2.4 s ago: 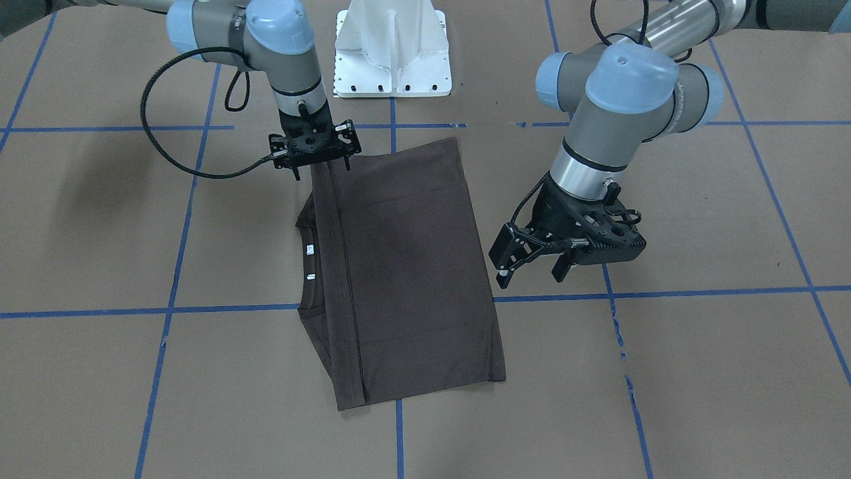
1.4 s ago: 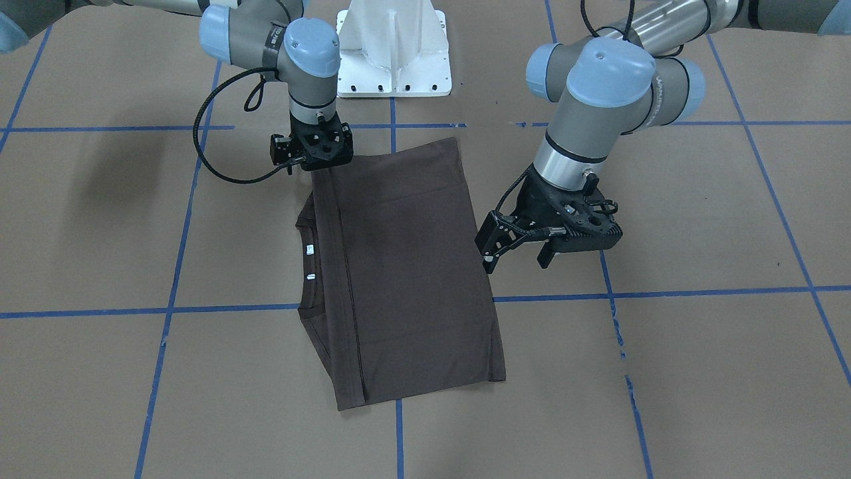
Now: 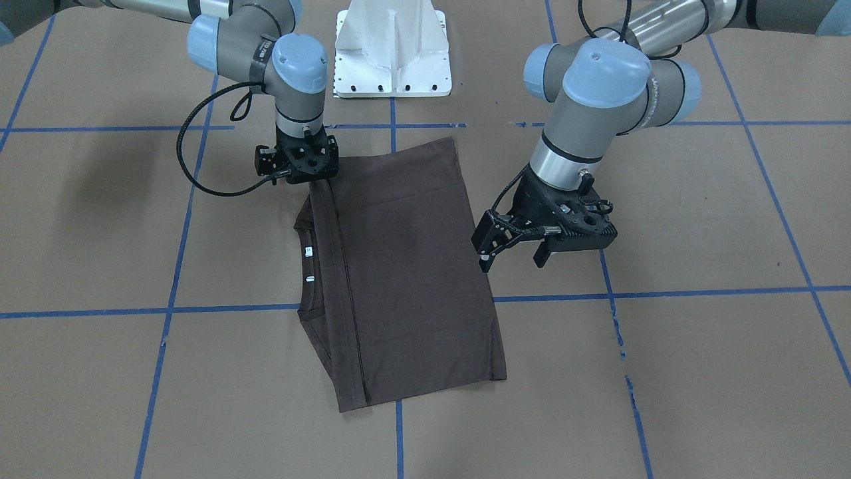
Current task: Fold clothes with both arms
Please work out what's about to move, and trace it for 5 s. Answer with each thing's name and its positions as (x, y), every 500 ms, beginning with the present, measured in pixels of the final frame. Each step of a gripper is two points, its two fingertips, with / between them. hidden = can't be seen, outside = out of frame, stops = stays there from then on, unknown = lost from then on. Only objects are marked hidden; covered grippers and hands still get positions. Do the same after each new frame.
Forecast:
robot's left gripper: (535, 265)/(485, 269) (532, 264)/(482, 268) (531, 263)/(481, 266) (531, 262)/(481, 265) (533, 263)/(483, 266) (534, 264)/(484, 267) (532, 263)/(482, 266) (529, 262)/(479, 265) (527, 261)/(476, 263) (521, 246)/(469, 245) (543, 218)/(490, 211)
robot's right gripper: (318, 175)/(276, 183) (298, 182)/(254, 188) (275, 183)/(228, 189) (314, 210)/(264, 219) (342, 251)/(293, 260) (340, 269)/(291, 277) (324, 281)/(275, 289) (308, 291)/(258, 299) (270, 307)/(217, 316) (268, 319)/(213, 330) (305, 313)/(252, 327)

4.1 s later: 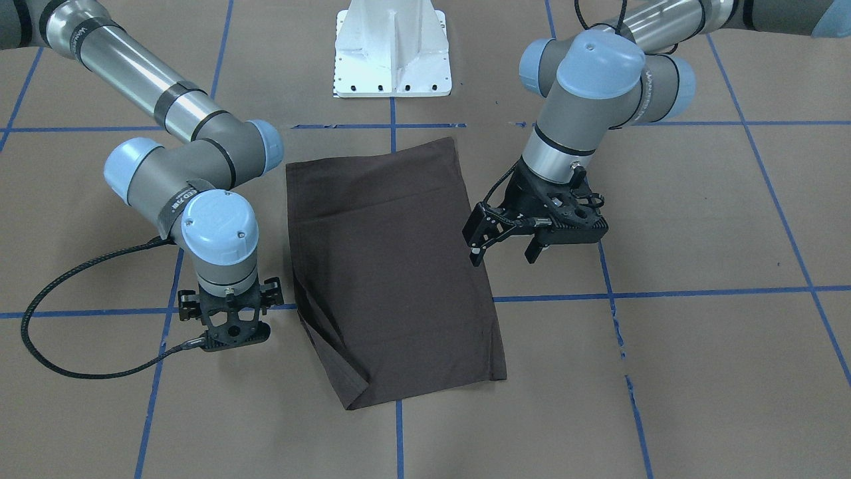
robot's left gripper: (526, 261)/(476, 263) (520, 240)/(468, 237) (547, 216)/(494, 208) (556, 216)/(502, 208) (565, 219)/(510, 210) (570, 220)/(515, 212) (569, 220)/(514, 211) (570, 220)/(515, 211) (563, 183)/(518, 179) (504, 157)/(468, 167) (463, 137)/(433, 151)
robot's right gripper: (263, 311)/(209, 320) (277, 319)/(222, 332) (311, 309)/(259, 324) (340, 306)/(290, 321) (338, 315)/(289, 329) (331, 317)/(282, 332) (292, 337)/(240, 353) (229, 366)/(171, 384) (272, 328)/(216, 345) (308, 239)/(258, 253) (312, 206)/(263, 218)

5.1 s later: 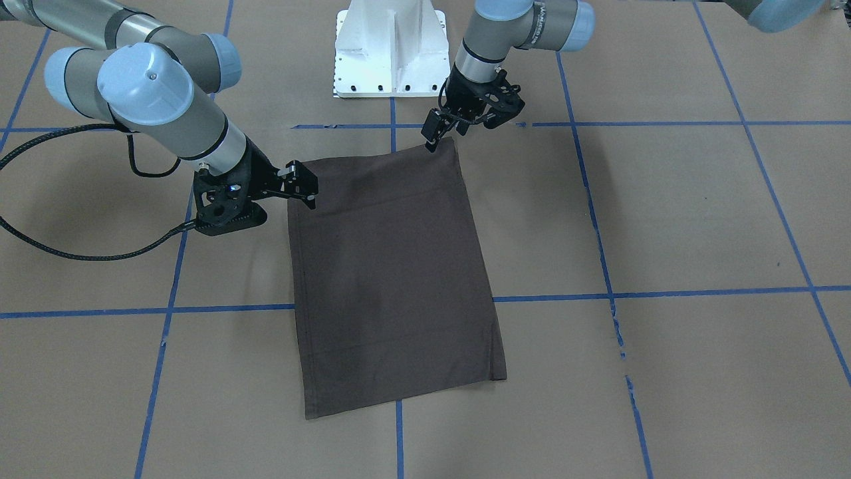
robot's left gripper: (458, 135)/(430, 150) (451, 131)/(426, 147) (455, 138)/(432, 154) (451, 144)/(436, 155) (443, 147)/(442, 148) (442, 142)/(441, 142) stops
robot's right gripper: (312, 205)/(264, 217) (315, 204)/(266, 215) (317, 204)/(268, 216) (317, 204)/(268, 215) (316, 204)/(268, 215) (324, 194)/(278, 193) (338, 183)/(301, 170) (336, 175)/(300, 159) (335, 175)/(300, 160) (330, 179)/(295, 163) (329, 179)/(294, 162)

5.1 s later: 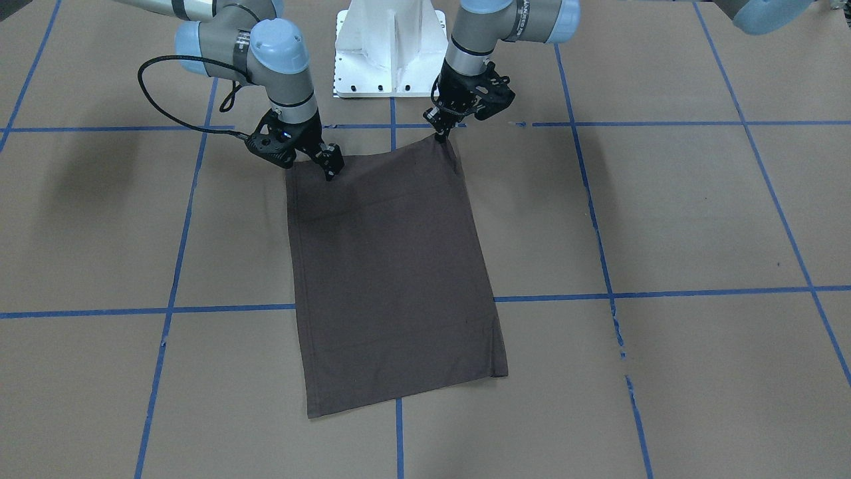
dark brown T-shirt: (391, 277) (390, 275) (389, 273) (388, 272) (388, 261) (388, 249) (388, 236) (389, 222) (390, 233) (391, 259) (392, 272)
robot's left gripper: (440, 141)/(439, 141) (440, 141)/(439, 142) (440, 142)/(440, 143) (441, 143)/(440, 143) (440, 142)/(440, 142) (440, 131)/(439, 132) (433, 92)/(432, 93) (430, 73)/(429, 74) (447, 121)/(446, 121) (459, 191)/(458, 191) (488, 286)/(484, 289)
robot's right gripper: (330, 179)/(295, 162) (328, 178)/(300, 165) (329, 177)/(303, 165) (323, 174)/(316, 170) (328, 172)/(326, 171) (337, 156)/(335, 155) (339, 115)/(337, 115) (335, 120)/(333, 119) (335, 174)/(333, 173) (342, 240)/(340, 239) (343, 319)/(335, 313)

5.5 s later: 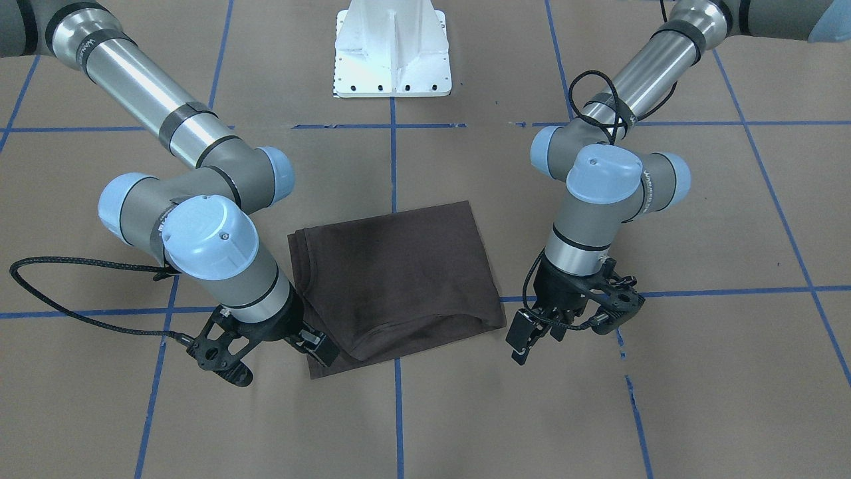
robot's left gripper: (550, 342)/(520, 360) (615, 321)/(576, 335) (789, 263)/(740, 262) outside outside outside outside outside outside outside outside
robot's right gripper: (326, 360)/(285, 335) (237, 377)/(188, 357) (11, 340)/outside outside outside outside outside outside outside stops

